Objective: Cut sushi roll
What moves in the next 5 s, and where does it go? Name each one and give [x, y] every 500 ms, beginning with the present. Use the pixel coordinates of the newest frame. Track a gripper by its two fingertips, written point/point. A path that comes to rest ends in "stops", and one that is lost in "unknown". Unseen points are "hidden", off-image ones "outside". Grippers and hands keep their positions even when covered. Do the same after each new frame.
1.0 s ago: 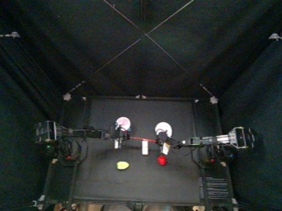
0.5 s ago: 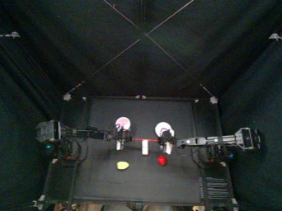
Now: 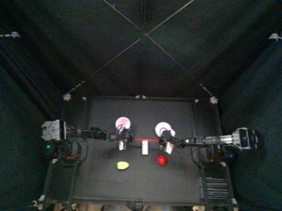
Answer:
robot's left gripper: [137, 141]/[137, 142] [139, 143]/[139, 143] [139, 144]/[139, 144] [140, 146]/[139, 146] stops

